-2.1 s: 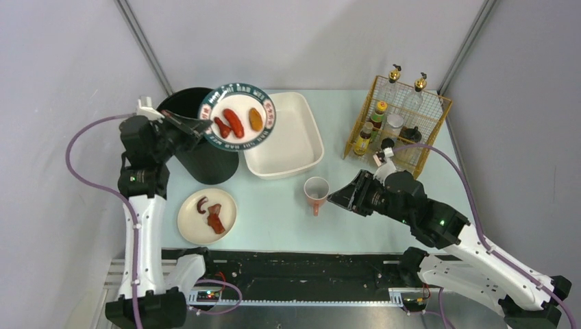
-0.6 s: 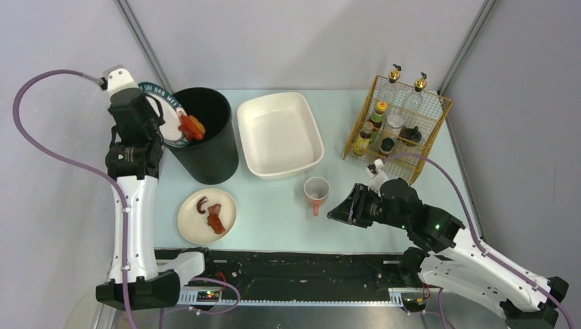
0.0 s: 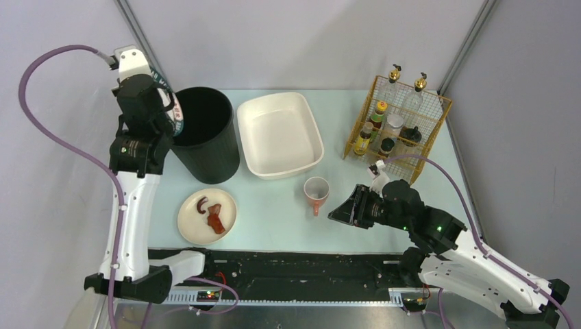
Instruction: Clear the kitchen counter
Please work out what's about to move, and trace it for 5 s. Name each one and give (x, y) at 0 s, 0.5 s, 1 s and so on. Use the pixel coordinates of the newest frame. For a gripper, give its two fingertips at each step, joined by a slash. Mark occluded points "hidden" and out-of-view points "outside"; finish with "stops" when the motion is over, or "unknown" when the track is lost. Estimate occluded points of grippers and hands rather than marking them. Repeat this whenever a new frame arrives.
green-rimmed plate: (162, 101) (207, 77) (244, 89) (280, 102) (288, 109) (284, 112) (283, 118) (284, 126) (282, 129) stops
black trash bin: (200, 135) (200, 135) (198, 135) (197, 135) (194, 136) (191, 136) (189, 136) (188, 137) (186, 138) stops
robot's left gripper: (136, 96)/(136, 96) (180, 76)/(180, 76) (250, 85)/(250, 85) (268, 102)/(268, 102) (272, 118)/(272, 118) (260, 113)/(260, 113) (264, 119)/(264, 119) (262, 129)/(270, 120) (252, 139)/(269, 122) (251, 129)/(271, 115) (257, 115)/(277, 108)
robot's right gripper: (329, 215)/(335, 216) (330, 216)/(335, 217) (331, 216)/(336, 217) (337, 218)/(342, 219) (339, 222)/(344, 223) (339, 224)/(345, 226) (338, 226)/(344, 227) (339, 226)/(344, 227) (338, 226)/(343, 227) (333, 224)/(339, 225) (322, 217)/(328, 218)

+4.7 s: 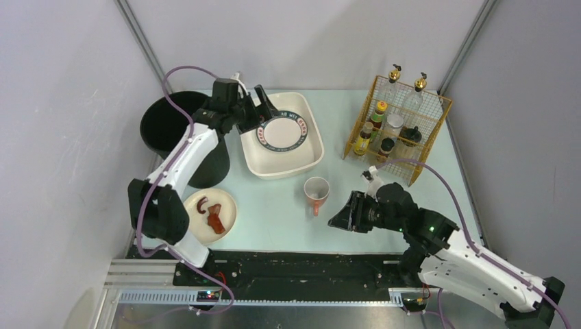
cream plate: (207, 216) (207, 216) (207, 216) (207, 216) (206, 216) (205, 216) (205, 217) (221, 220) (246, 217) (267, 218) (271, 214)
brown meat piece: (215, 219) (215, 219) (215, 219) (215, 219) (215, 219) (214, 218) (214, 219) (230, 220) (255, 217) (276, 219) (280, 216)
dark curled food piece: (202, 204) (202, 204) hidden hidden (201, 204) (200, 205) (200, 205) (214, 209) (238, 210) (258, 210) (262, 206)
pink mug: (316, 193) (316, 193) (316, 193) (316, 193) (316, 193) (316, 193) (316, 193) (316, 193) (317, 193) (331, 198) (349, 214)
robot's left gripper: (259, 124)/(280, 114) (240, 126)/(262, 121) (211, 173)/(235, 164) (203, 205)/(225, 192) (201, 213)/(223, 200) (200, 216)/(223, 203) (200, 217)/(223, 204) (203, 219)/(225, 206) (209, 221)/(231, 208) (226, 224)/(246, 211) (233, 226)/(253, 213)
robot's right gripper: (329, 222)/(335, 223) (309, 209)/(315, 210) (275, 207)/(283, 207) (251, 214)/(260, 213) (235, 219)/(244, 218) (228, 213)/(235, 212) (233, 214)/(236, 214) (246, 212)/(246, 212) (276, 211)/(276, 211) (299, 211)/(299, 211) (300, 209)/(300, 209)

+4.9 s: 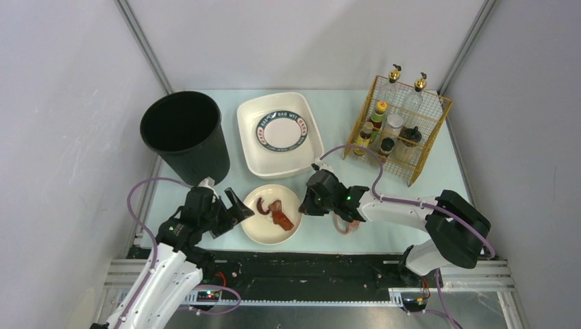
cream plate: (271, 214) (271, 211) (272, 210) (274, 208) (278, 198) (283, 173) (272, 132) (253, 109) (218, 97) (167, 100) (150, 117)
brown meat piece: (281, 216) (280, 213) (281, 212) (284, 210) (288, 200) (290, 175) (270, 136) (247, 122) (213, 113) (170, 118) (161, 132)
dark curled food piece: (262, 206) (261, 204) (262, 204) (264, 201) (267, 191) (270, 170) (256, 145) (236, 128) (204, 120) (160, 125) (152, 141)
robot's left gripper: (233, 226)/(252, 213) (237, 225)/(254, 212) (247, 217)/(251, 215) (251, 215)/(251, 215) (253, 203)/(253, 203) (260, 180)/(260, 180) (251, 140)/(251, 140) (234, 121)/(234, 121) (195, 113)/(195, 113) (146, 122)/(146, 122) (130, 137)/(130, 137)
robot's right gripper: (300, 209)/(300, 209) (299, 205)/(299, 205) (302, 205)/(302, 205) (304, 204)/(304, 204) (308, 194)/(312, 194) (325, 181)/(335, 182) (349, 190)/(360, 192) (349, 195)/(360, 196) (347, 198)/(358, 199) (344, 199)/(355, 201) (339, 202)/(350, 203)

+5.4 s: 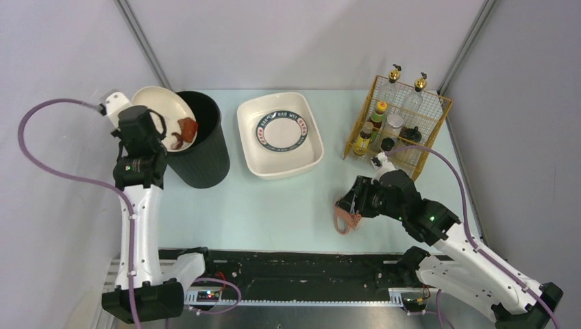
cream plate: (163, 119) (180, 114) (175, 100) (184, 88) (223, 87) (276, 99) (296, 109) (286, 115) (284, 108) (284, 105) (292, 105)
robot's left gripper: (141, 133)/(141, 133) (154, 112)/(154, 112) (163, 102)/(163, 102) (150, 93)/(150, 93) (201, 90)/(201, 90) (263, 103)/(263, 103) (277, 118)/(277, 118) (265, 123)/(265, 123) (263, 116)/(263, 116) (264, 114)/(264, 114) (272, 105)/(272, 105)
robot's right gripper: (337, 203)/(348, 205) (333, 205)/(344, 206) (333, 209)/(344, 209) (333, 208)/(343, 209) (332, 210)/(342, 211) (331, 212)/(341, 212) (333, 214)/(343, 214) (336, 218)/(346, 218) stops

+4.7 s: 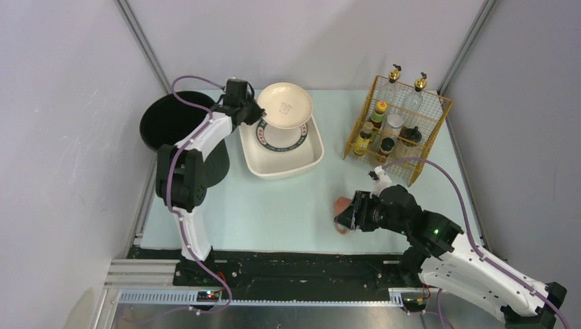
cream plate: (285, 105) (299, 105) (296, 114) (283, 128) stops
black trash bin: (184, 139) (184, 139) (181, 139) (176, 140) stops
robot's left gripper: (265, 113)/(265, 113) (280, 107)/(280, 107) (280, 122)/(280, 122) (264, 135)/(264, 135) (261, 133)/(261, 133) (259, 133)/(268, 124) (256, 139)/(269, 127) (250, 145)/(268, 132) (240, 168)/(259, 160) (235, 183)/(256, 176) (236, 183)/(257, 177)
robot's right gripper: (335, 219)/(346, 219) (334, 219)/(344, 219) (334, 220)/(344, 220) (332, 221)/(343, 221) (328, 223)/(339, 222) (329, 222)/(340, 222) (340, 216)/(354, 218) (357, 217)/(373, 224) (356, 213)/(368, 224) (355, 204)/(362, 213) (353, 198)/(353, 198)

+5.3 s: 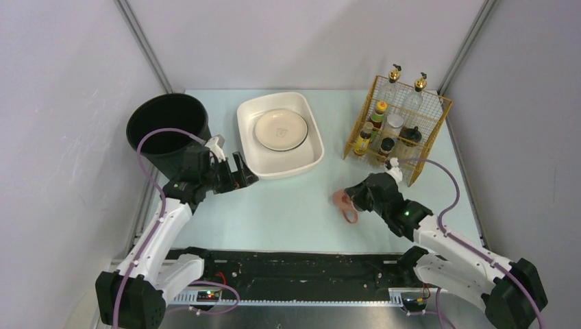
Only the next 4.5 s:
pink mug: (348, 203) (325, 165) (305, 144) (291, 144) (286, 155) (283, 160) stops
robot's right gripper: (347, 191)/(347, 191) (320, 150)/(320, 150) (295, 133)/(295, 133) (282, 145)/(282, 145) (277, 159)/(277, 159) (276, 165)/(277, 164) (271, 169)/(275, 160) (269, 153)/(286, 133) (302, 160)/(327, 144) (334, 165)/(364, 155)

